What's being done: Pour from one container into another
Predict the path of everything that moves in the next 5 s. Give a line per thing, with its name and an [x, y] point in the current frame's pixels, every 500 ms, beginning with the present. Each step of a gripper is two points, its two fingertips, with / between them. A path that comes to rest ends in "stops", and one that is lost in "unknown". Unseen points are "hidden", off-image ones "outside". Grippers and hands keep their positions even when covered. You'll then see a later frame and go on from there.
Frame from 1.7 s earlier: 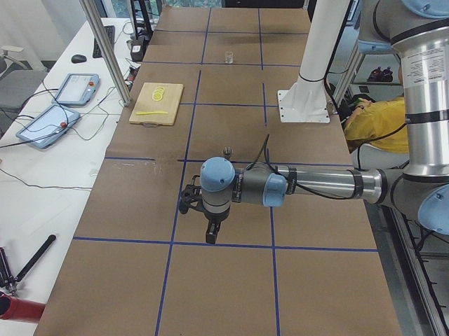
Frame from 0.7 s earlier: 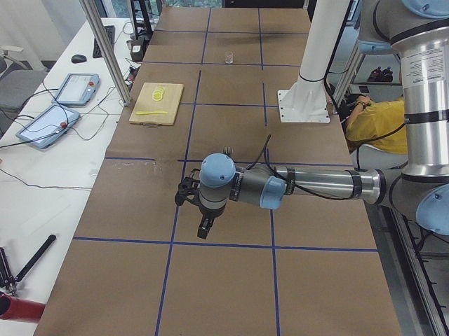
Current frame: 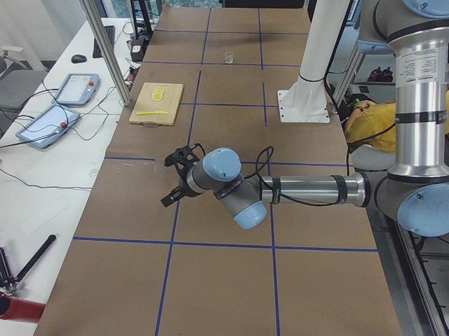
robot's left gripper: [167, 201]/[187, 187] [164, 166]/[181, 152] [180, 142]/[189, 127] [201, 141]/[207, 126] [210, 151]/[214, 136] [217, 156]/[221, 141] [221, 158]/[225, 143] [224, 162]/[227, 147] [224, 165]/[227, 151] [223, 163]/[225, 155] [223, 163]/[224, 157]

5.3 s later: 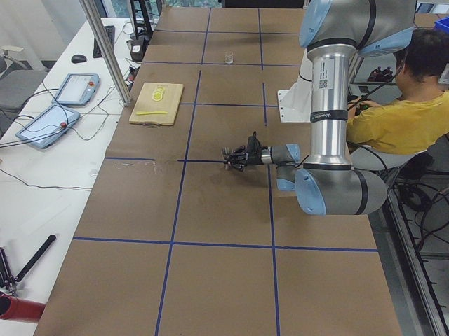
steel jigger: [227, 158] [226, 153] [225, 134] [223, 115] [222, 99] [221, 88] [221, 78] [220, 71] stops
robot's left gripper: [223, 163]/[224, 158] [223, 158]/[224, 155] [224, 146]/[225, 143] [224, 122]/[226, 119] [220, 100]/[223, 99] [221, 79]/[224, 78] [220, 71]/[223, 71] stops
robot's right gripper: [220, 3]/outside [220, 3]/outside [220, 3]/outside [219, 3]/outside [219, 3]/outside [218, 3]/outside [219, 3]/outside [219, 10]/[217, 4] [222, 29]/[222, 22] [224, 34]/[224, 28] [225, 43]/[226, 36]

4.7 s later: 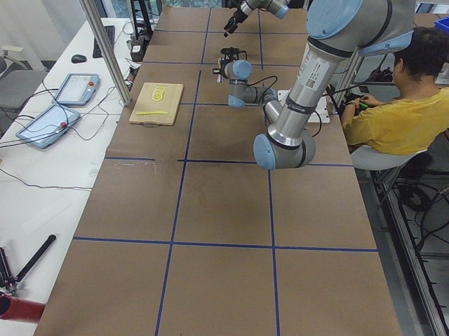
robot's right gripper: [224, 38]/[225, 32] [225, 46]/[226, 39] [225, 53]/[226, 46] [226, 58]/[227, 50] [226, 62]/[227, 54] [225, 62]/[226, 57] [225, 61]/[225, 57] [225, 59]/[224, 54] [221, 56]/[220, 51] [216, 56]/[214, 50] [216, 52]/[214, 46]

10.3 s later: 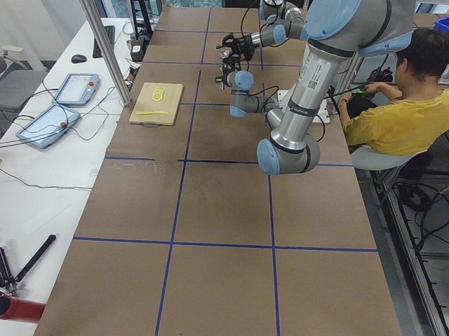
steel jigger: [224, 78] [224, 78] [224, 78] [224, 78] [224, 78] [222, 82] [220, 87] [218, 94] [217, 120] [216, 129] [215, 138]
small clear glass cup: [225, 54] [225, 51] [226, 49] [225, 47] [224, 45] [222, 43] [219, 40] stops
robot's left gripper: [221, 79]/[225, 79] [221, 79]/[225, 79] [222, 79]/[225, 79] [222, 79]/[225, 79] [222, 79]/[225, 79] [220, 80]/[223, 79] [216, 85]/[220, 85] [213, 102]/[217, 102] [215, 123]/[219, 121] [208, 133]/[211, 131] [212, 143]/[215, 141]
robot's right gripper: [219, 57]/[216, 48] [219, 57]/[216, 48] [220, 54]/[216, 45] [221, 51]/[217, 42] [221, 52]/[217, 43] [215, 48]/[212, 39] [212, 46]/[209, 37] stops

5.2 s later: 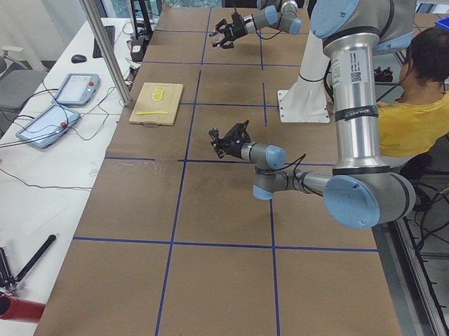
steel jigger: [215, 141] [225, 154] [227, 157] stops
robot's left gripper: [215, 147]/[218, 144] [222, 158]/[224, 154] [224, 161]/[225, 157] [223, 161]/[224, 157] [224, 160]/[226, 157] [226, 161]/[227, 158] [225, 160]/[227, 157] [224, 160]/[226, 157] stops

